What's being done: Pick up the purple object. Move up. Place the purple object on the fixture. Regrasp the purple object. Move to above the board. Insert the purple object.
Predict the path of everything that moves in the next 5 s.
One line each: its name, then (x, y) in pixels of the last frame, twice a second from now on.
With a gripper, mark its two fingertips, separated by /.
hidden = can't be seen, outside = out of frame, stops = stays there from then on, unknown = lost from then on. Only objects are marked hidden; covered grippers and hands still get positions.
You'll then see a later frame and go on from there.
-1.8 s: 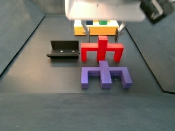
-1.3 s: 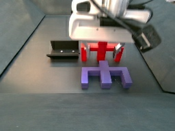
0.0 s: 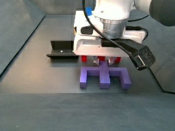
purple three-pronged block: (105, 75) (103, 74) (102, 74) (100, 71) (98, 61) (87, 50) (78, 36) (68, 21) (62, 9) (59, 11) (56, 19)
gripper: (97, 67)/(107, 68) (96, 67)/(106, 67) (95, 67)/(104, 67) (92, 67)/(102, 67) (93, 56)/(103, 57) (80, 42)/(92, 43) (71, 24)/(83, 24) (64, 11)/(76, 10) (59, 2)/(70, 1) (54, 1)/(65, 2) (49, 7)/(60, 8)

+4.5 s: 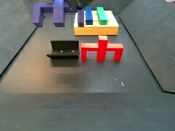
purple three-pronged block: (59, 11) (56, 19) (55, 33) (58, 42) (59, 44) stops
gripper: (54, 1)/(65, 2) (49, 7)/(60, 8) (50, 24)/(59, 24) (52, 32)/(61, 32) (54, 34)/(63, 34) (45, 30)/(66, 31) (42, 25)/(64, 28) (42, 27)/(63, 30) (43, 27)/(64, 29) (45, 25)/(66, 27) (45, 26)/(66, 27)

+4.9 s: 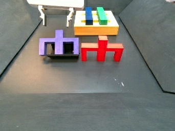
purple three-pronged block: (59, 44) (59, 44) (59, 44) (59, 44) (59, 44) (59, 43) (59, 42) (59, 40) (57, 35) (55, 29) hidden
gripper: (45, 25)/(67, 26) (47, 29)/(69, 30) (49, 31)/(69, 32) (49, 34)/(69, 35) (49, 36)/(69, 37) (49, 36)/(69, 38) (55, 35)/(63, 36) (56, 35)/(65, 36) (57, 33)/(66, 33) (53, 27)/(62, 27) outside

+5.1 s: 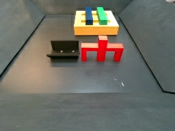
purple three-pronged block: hidden hidden hidden hidden hidden (94, 0) (95, 1) (95, 3) (96, 3) (96, 3) (95, 4)

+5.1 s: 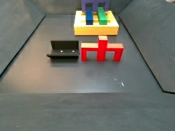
gripper: outside outside (92, 1)/(98, 0) (91, 1)/(97, 1) stops

